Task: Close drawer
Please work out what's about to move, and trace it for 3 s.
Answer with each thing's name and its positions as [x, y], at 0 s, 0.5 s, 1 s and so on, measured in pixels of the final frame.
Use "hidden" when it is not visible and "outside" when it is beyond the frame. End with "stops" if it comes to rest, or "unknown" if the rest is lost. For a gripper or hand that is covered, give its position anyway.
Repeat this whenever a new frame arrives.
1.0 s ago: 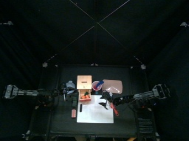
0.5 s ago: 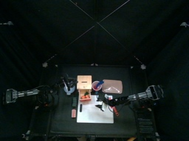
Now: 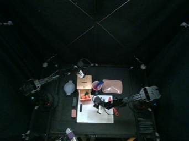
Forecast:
wooden drawer with red front: [85, 95] [85, 95] [85, 92] [85, 89] [85, 87] stops
robot's left gripper: [86, 72] [87, 72] [85, 74] [85, 74] [85, 74] [83, 73] [77, 88]
robot's right gripper: [95, 107] [91, 108] [85, 106] [83, 95] [83, 91] [90, 102] [99, 101]

